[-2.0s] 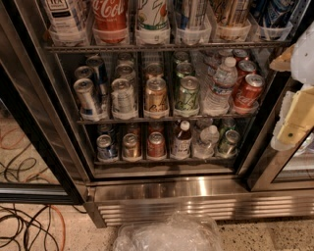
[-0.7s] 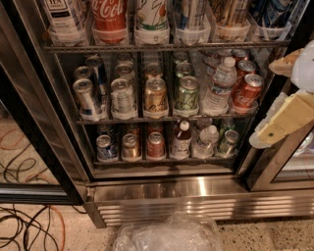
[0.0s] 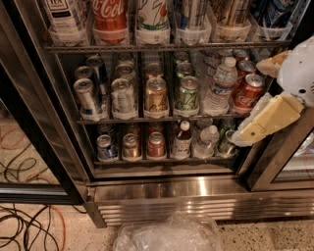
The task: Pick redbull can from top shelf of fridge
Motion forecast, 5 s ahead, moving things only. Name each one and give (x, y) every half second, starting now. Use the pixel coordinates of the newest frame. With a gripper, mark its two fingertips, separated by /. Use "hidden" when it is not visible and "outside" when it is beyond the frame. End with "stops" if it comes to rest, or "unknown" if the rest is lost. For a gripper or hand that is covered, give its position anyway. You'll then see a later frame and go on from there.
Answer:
robot gripper with yellow fingers: (235, 140)/(258, 66) (229, 140)/(253, 68) (218, 140)/(248, 73) (204, 139)/(242, 80) (190, 138)/(236, 87) (184, 140)/(232, 90) (182, 135)/(232, 85) (178, 129)/(233, 83) (173, 122)/(235, 80) (171, 118)/(240, 78) (177, 119)/(249, 78)

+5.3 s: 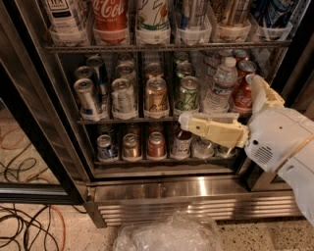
robot gripper with yellow fingers: (181, 120)/(255, 77) (178, 106)/(255, 68) (177, 88)/(257, 54) (173, 77)/(253, 46) (170, 73)/(248, 40) (162, 63)/(241, 28) (152, 59)/(229, 23) (156, 53)/(221, 23) (160, 41)/(210, 19) (158, 38)/(207, 16) (158, 33)/(208, 13)

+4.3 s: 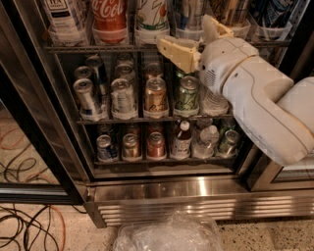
robot gripper with yellow fingers: (158, 39)/(206, 17) (158, 35)/(208, 14) (164, 28)/(213, 9) (171, 22)/(219, 6) (167, 26)/(215, 9) (163, 27)/(209, 9) (168, 19)/(213, 4) (172, 14)/(217, 1) (171, 16)/(214, 2) (170, 17)/(212, 5) (174, 16)/(208, 6)

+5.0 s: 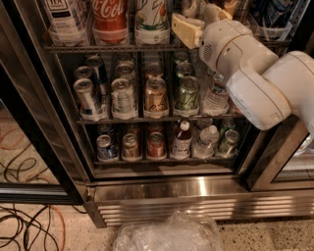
silver and blue Red Bull can: (191, 13) (191, 12) (190, 12) (191, 10) (194, 6) (193, 4) (192, 3) (191, 2) (191, 2) (190, 2) (189, 6)
robot gripper with yellow fingers: (174, 16)/(208, 6) (175, 15)/(205, 6) (176, 15)/(204, 5) (177, 14)/(205, 5) (181, 10)/(208, 2) (179, 8)/(208, 1) (178, 6)/(208, 0) (176, 4)/(208, 0) (175, 4)/(209, 0) (174, 4)/(210, 0) (172, 11)/(211, 2)

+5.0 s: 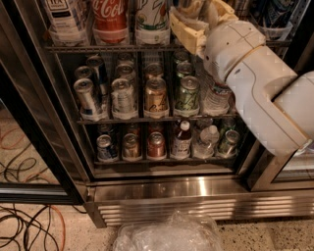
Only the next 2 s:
silver and blue Red Bull can: (189, 6) (189, 15) (188, 25) (184, 36) (175, 51)
robot gripper with yellow fingers: (172, 11)/(211, 2) (168, 26)/(208, 13) (165, 39)/(206, 25) (161, 53)/(202, 37) (151, 68)/(193, 51)

